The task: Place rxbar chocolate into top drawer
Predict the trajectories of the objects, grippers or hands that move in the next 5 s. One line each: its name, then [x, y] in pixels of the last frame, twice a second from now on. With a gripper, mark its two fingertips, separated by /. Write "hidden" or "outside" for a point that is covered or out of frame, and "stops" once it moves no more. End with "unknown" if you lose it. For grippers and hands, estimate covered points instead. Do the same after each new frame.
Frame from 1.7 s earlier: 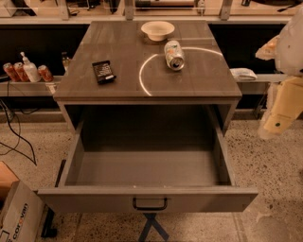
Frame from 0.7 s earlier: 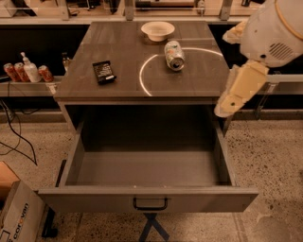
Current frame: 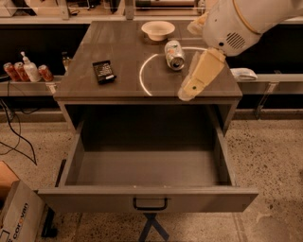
robot gripper: [183, 97]/[188, 28] [178, 99]/[187, 31] [165, 99]/[177, 35] [149, 95]/[163, 36] [134, 91]/[147, 37] [124, 86]/[136, 39] [119, 86]/[132, 42] [114, 88]/[128, 46] [106, 90]/[119, 50] [99, 90]/[111, 53] [96, 91]/[108, 55]

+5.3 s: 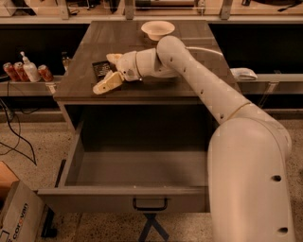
black rxbar chocolate bar: [104, 72] [103, 73] [102, 73] [103, 71] [109, 68] [114, 69] [113, 77] [114, 88] [118, 104] [123, 122] [126, 140]
robot gripper: [95, 91]/[107, 57] [94, 86]/[104, 60] [93, 82]/[101, 63] [96, 76]/[101, 62] [102, 63]/[101, 59] [107, 64]/[106, 59] [107, 68]/[107, 63] [110, 78]/[109, 73] [116, 91]/[115, 86] [117, 110]/[116, 105] [120, 129]/[119, 124]

